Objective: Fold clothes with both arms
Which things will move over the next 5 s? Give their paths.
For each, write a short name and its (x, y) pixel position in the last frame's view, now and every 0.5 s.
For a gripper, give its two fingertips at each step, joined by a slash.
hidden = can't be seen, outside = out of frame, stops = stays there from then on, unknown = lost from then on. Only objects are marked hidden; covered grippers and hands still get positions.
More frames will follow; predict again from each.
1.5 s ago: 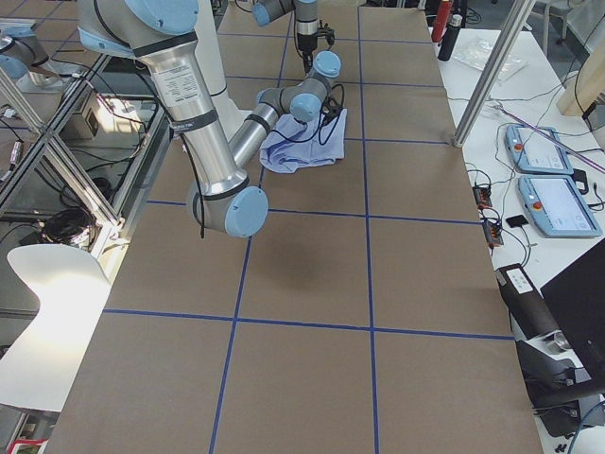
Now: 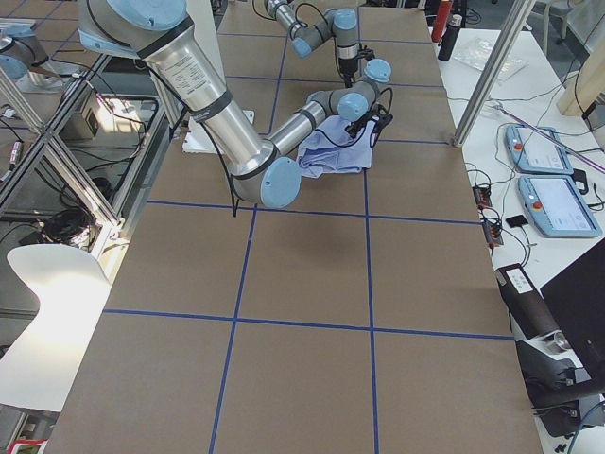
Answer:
robot's left gripper: (350, 102)/(350, 102) (363, 91)/(365, 94) (367, 79)/(373, 88) (371, 67)/(376, 76) (372, 62)/(376, 71) (372, 61)/(376, 70) (371, 61)/(375, 71) (377, 50)/(380, 59) (376, 22)/(375, 31) outside/(363, 1) outside
robot's right gripper: (352, 137)/(352, 137) (365, 128)/(355, 137) (363, 116)/(350, 131) (341, 105)/(335, 122) (343, 113)/(342, 128) (354, 124)/(356, 138) (374, 130)/(377, 143) (392, 122)/(395, 137) (405, 136)/(411, 155) (407, 195)/(416, 220) (381, 254)/(388, 285)

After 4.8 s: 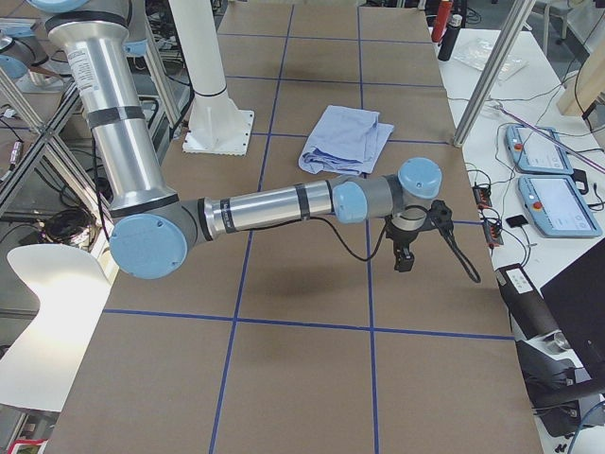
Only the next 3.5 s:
robot's left gripper: outside outside outside outside/(341, 1) outside/(336, 1) stops
robot's right gripper: (390, 237)/(399, 266) (376, 264)/(381, 295) (359, 289)/(360, 321) (340, 277)/(334, 308) stops

